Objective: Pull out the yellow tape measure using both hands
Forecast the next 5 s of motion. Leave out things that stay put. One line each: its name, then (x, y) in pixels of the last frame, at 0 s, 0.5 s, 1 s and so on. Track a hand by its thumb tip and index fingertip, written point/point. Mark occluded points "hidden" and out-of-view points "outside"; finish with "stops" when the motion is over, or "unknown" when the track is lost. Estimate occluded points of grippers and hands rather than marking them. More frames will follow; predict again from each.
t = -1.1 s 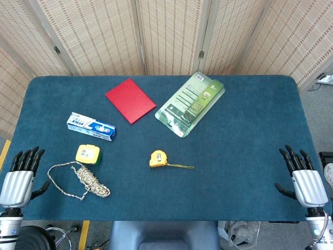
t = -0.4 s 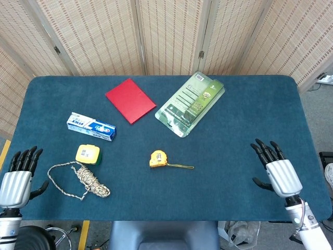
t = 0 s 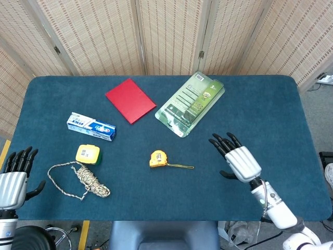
yellow tape measure: (159, 159) (159, 159) (159, 159) (159, 159) (159, 159) (161, 155) (171, 146) (176, 140) (168, 138) (157, 141) (155, 139)
left robot hand: (44, 181)/(37, 150) (46, 180)/(39, 148) (44, 181)/(37, 150) (43, 182)/(37, 150) (43, 182)/(36, 150) (52, 176)/(46, 144) (88, 161)/(86, 130) (129, 149)/(128, 118) (149, 145)/(147, 115) (145, 143)/(140, 115) (144, 142)/(138, 117)
right robot hand: (220, 172)/(209, 140) (180, 167)/(164, 141) (167, 166)/(154, 145) (162, 167)/(150, 149) (161, 166)/(151, 150) (164, 164)/(155, 147) (174, 156)/(167, 137) (176, 150)/(171, 130) (168, 148)/(164, 128) (158, 150)/(153, 131) (155, 148)/(150, 129)

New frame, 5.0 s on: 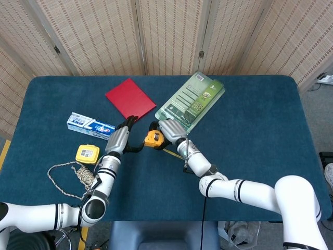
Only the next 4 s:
yellow tape measure: (155, 139) (152, 139) (151, 139) (151, 139) (153, 139) (155, 138) (157, 137) (159, 136) (176, 134)
left robot hand: (144, 142)/(138, 117) (143, 144)/(138, 119) (143, 145)/(137, 120) (143, 145)/(137, 120) (138, 140)/(133, 119) (135, 137)/(135, 127) (133, 135)/(136, 132) (131, 134)/(134, 132) (121, 127)/(124, 126)
right robot hand: (155, 148)/(150, 129) (153, 148)/(147, 129) (152, 149)/(146, 129) (152, 149)/(146, 130) (154, 148)/(148, 129) (156, 148)/(150, 129) (158, 147)/(152, 128) (160, 145)/(155, 127) (177, 144)/(172, 125)

